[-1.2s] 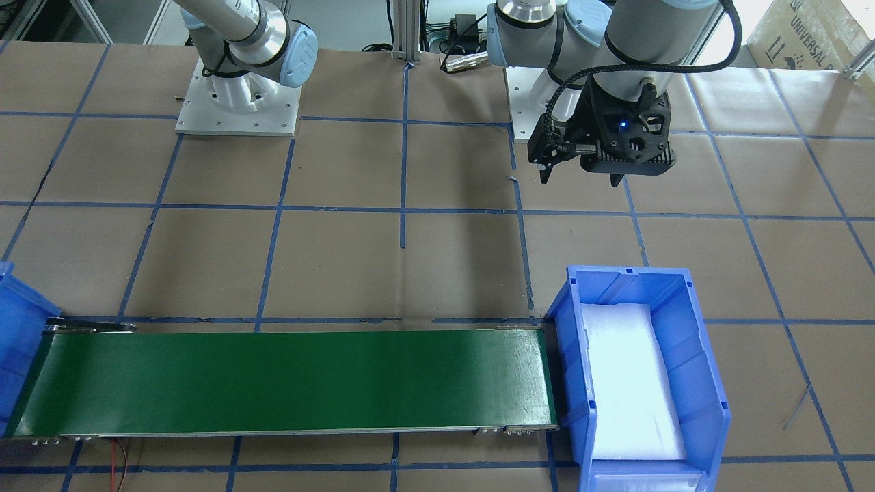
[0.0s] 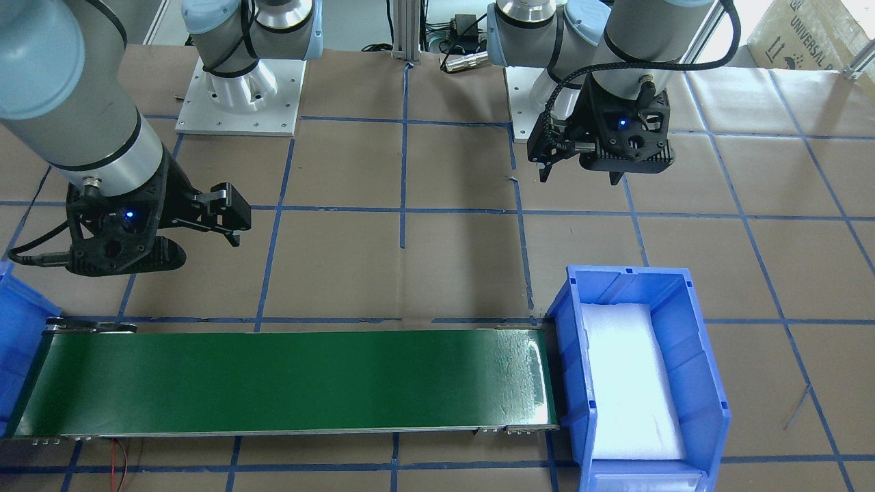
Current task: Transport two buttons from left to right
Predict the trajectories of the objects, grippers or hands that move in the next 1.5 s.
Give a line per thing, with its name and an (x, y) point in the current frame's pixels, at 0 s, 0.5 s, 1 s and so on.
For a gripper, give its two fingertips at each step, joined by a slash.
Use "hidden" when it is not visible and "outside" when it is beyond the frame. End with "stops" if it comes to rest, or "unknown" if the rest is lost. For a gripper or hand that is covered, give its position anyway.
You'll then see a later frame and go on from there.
robot's right gripper: (234, 230)/(157, 235) (256, 219)/(179, 221) (267, 217)/(192, 219) (272, 219)/(198, 220)

